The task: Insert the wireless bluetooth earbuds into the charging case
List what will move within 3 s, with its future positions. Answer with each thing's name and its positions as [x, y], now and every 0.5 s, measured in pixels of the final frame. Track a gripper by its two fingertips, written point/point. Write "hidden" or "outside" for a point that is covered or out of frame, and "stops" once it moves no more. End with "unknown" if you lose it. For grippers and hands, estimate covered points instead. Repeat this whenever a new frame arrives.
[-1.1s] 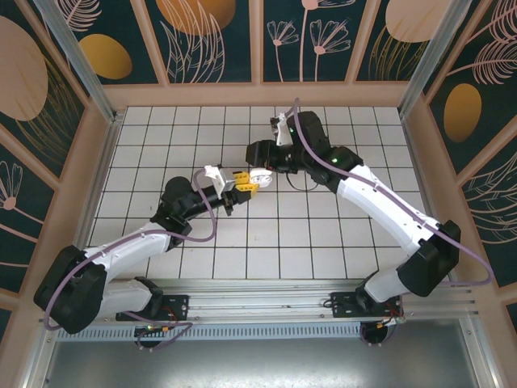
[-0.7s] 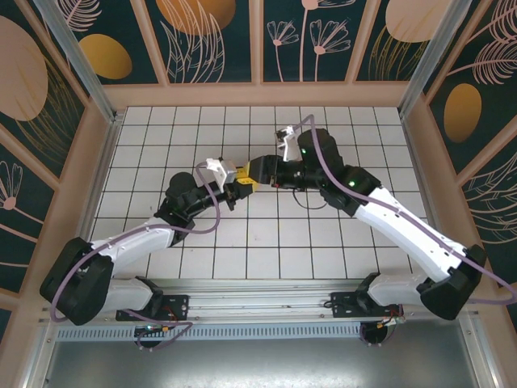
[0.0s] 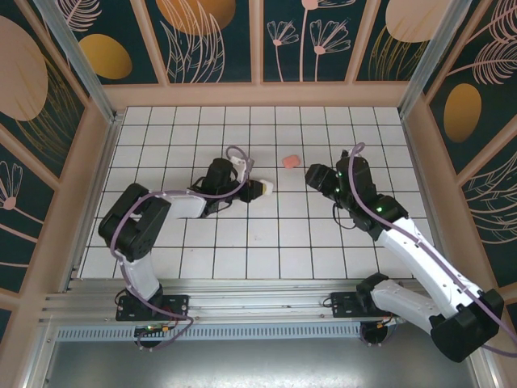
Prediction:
robot's left gripper: [261, 186]/[263, 187] [251, 189]/[263, 190] [213, 150]/[239, 156] [156, 174]/[185, 173] [151, 160]/[181, 158] [144, 181]/[173, 178] [140, 178]/[169, 175]
robot's right gripper: [312, 171]/[329, 180] [341, 171]/[366, 184] [362, 173]/[389, 184] [356, 175]/[384, 182] [351, 173]/[378, 179] stops

